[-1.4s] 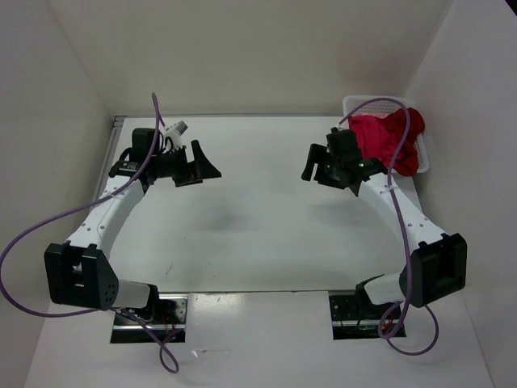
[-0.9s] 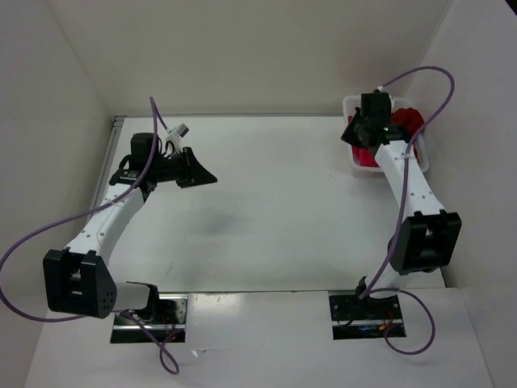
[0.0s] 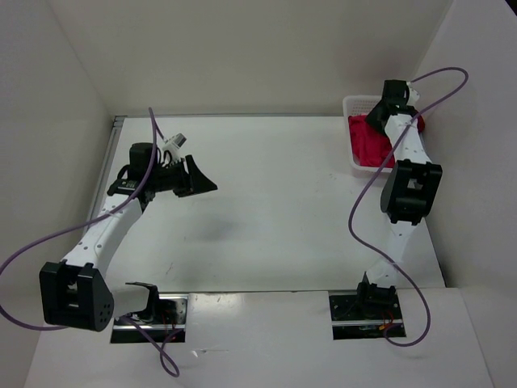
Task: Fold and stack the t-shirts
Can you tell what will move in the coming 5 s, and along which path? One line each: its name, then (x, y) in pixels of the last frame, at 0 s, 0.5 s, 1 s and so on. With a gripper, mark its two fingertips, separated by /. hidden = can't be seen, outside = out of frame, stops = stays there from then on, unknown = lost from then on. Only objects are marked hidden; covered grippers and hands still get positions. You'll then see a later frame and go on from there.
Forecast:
magenta t-shirt: (373, 141) (347, 110) (321, 79) (264, 123) (319, 208) (325, 215) (318, 215) (311, 214) (305, 214) (302, 215) (288, 208)
robot's left gripper: (209, 189)/(217, 186) (208, 188)/(216, 185) (209, 170)/(218, 166) (180, 160)/(190, 152) (191, 180)/(202, 173) (249, 225)/(261, 223) (271, 240)/(284, 239) (281, 238)/(281, 238) (243, 213)/(243, 213) (240, 217)/(240, 217) (229, 196)/(229, 196)
robot's right gripper: (371, 123)/(380, 131) (375, 121)/(375, 121) (352, 50)/(352, 50) (332, 53)/(332, 53) (293, 157)/(295, 158) (305, 190)/(305, 190) (303, 213)/(310, 216) (303, 221)/(310, 224) (277, 241)/(290, 244) (270, 249)/(284, 250) (260, 229)/(260, 229)

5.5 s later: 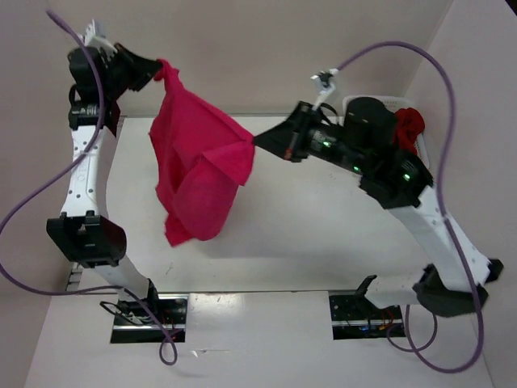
magenta t-shirt: (198, 158) (202, 192) (204, 202) (204, 202) (204, 202) (203, 201) (203, 197) (207, 189) (230, 173) (250, 171) (250, 171)
robot's left gripper: (161, 63)/(161, 63) (261, 107)/(274, 105) (198, 161)/(211, 155) (182, 216)/(196, 205) (182, 229)/(195, 217) (189, 225)/(200, 214) (193, 207)/(203, 197) (195, 190)/(205, 181) (229, 157)/(239, 152) (191, 179)/(193, 178) (190, 218)/(191, 217)
robot's right gripper: (251, 140)/(251, 140) (258, 252)/(265, 253) (269, 206)/(269, 206) (273, 154)/(287, 158) (281, 153)/(294, 155) (291, 155)/(291, 155) (285, 155)/(293, 157) (286, 157)/(286, 157) (316, 179)/(316, 179) (304, 219)/(304, 219) (302, 219)/(302, 219)

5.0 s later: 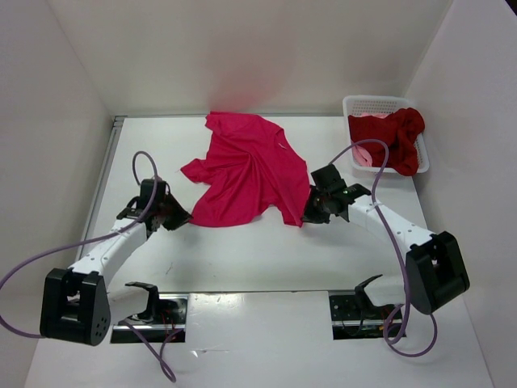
magenta t-shirt: (250, 171) (250, 171) (250, 171) (250, 165) (266, 146) (261, 182) (251, 135) (243, 77) (246, 149) (246, 173) (245, 171)
robot's left gripper: (190, 218)/(191, 217) (192, 230)/(198, 222) (193, 224)/(196, 219) (190, 191)/(190, 191) (119, 88)/(119, 88) (132, 89)/(132, 89) (141, 86)/(141, 86) (125, 81)/(125, 81) (159, 189)/(159, 189) (157, 207)/(157, 207) (159, 201)/(159, 201)
robot's right gripper: (302, 219)/(302, 219) (301, 218)/(301, 218) (300, 216)/(300, 216) (305, 190)/(305, 190) (382, 69)/(382, 69) (345, 52)/(345, 52) (304, 66)/(304, 66) (339, 46)/(339, 46) (326, 206)/(326, 206) (324, 220)/(324, 220) (313, 176)/(313, 176)

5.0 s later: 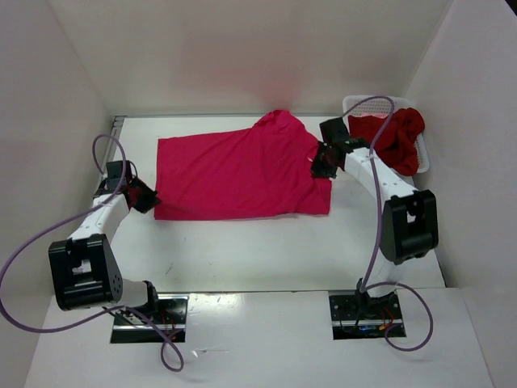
magenta t-shirt: (245, 171) (244, 167) (244, 165) (244, 165) (244, 165) (243, 166) (241, 167) (241, 178) (242, 186) stops
robot's left gripper: (159, 200)/(159, 200) (160, 193)/(160, 193) (160, 189)/(160, 189) (145, 189)/(152, 179) (158, 217)/(163, 209) (161, 215)/(163, 211) (154, 212)/(154, 212) (143, 220)/(143, 220) (137, 226)/(147, 205) (177, 197)/(177, 197) (177, 205)/(178, 204)
robot's right gripper: (313, 176)/(313, 176) (306, 148)/(306, 148) (303, 147)/(303, 147) (309, 156)/(312, 157) (321, 189)/(327, 192) (322, 187)/(329, 191) (324, 189)/(324, 189) (324, 218)/(325, 219) (323, 207)/(333, 215) (274, 214)/(277, 215) (273, 206)/(280, 208)

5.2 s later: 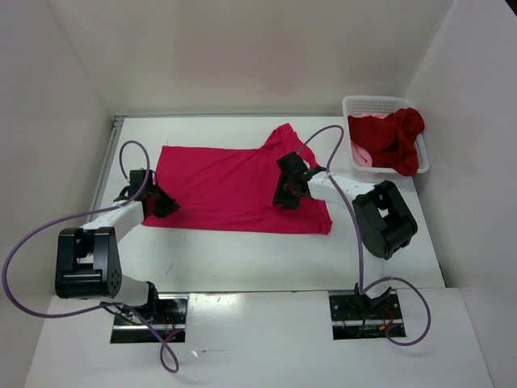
magenta t-shirt: (242, 186) (242, 186) (242, 186) (243, 187) (244, 191) (246, 196) (249, 201) stops
robot's left gripper: (177, 207)/(178, 206) (177, 209)/(178, 208) (176, 207)/(177, 206) (173, 204)/(174, 203) (176, 217)/(177, 215) (169, 230)/(171, 228) (167, 209)/(167, 209) (168, 163)/(169, 162) (165, 156)/(168, 153) (165, 157)/(168, 154) (166, 163)/(169, 160)
robot's right gripper: (274, 205)/(282, 207) (277, 207)/(278, 207) (264, 187)/(264, 187) (262, 179)/(263, 179) (283, 219)/(283, 219) (294, 236)/(294, 236) (295, 226)/(296, 226) (284, 160)/(288, 162) (282, 146)/(290, 149) (285, 147)/(287, 147) (286, 155)/(286, 155)

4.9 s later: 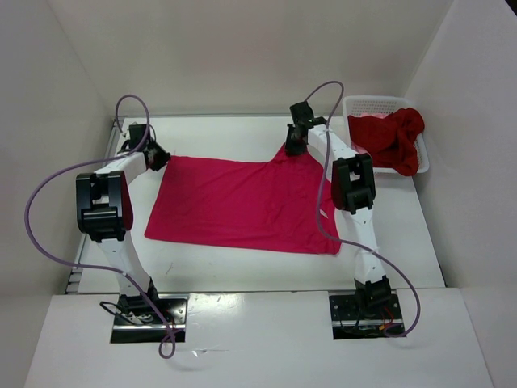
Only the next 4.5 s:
robot's left gripper: (166, 162)/(169, 159) (166, 167)/(170, 164) (166, 166)/(169, 162) (166, 167)/(169, 163) (161, 166)/(167, 160) (158, 145)/(166, 139) (169, 153)/(179, 148) (163, 154)/(174, 149) (164, 156)/(172, 152) (169, 156)/(172, 154)
robot's right gripper: (287, 155)/(287, 156) (281, 157)/(283, 157) (276, 158)/(279, 159) (271, 147)/(271, 147) (266, 137)/(269, 138) (286, 132)/(292, 134) (286, 135)/(296, 138) (284, 136)/(290, 138) (287, 137)/(287, 137) (290, 139)/(290, 139)

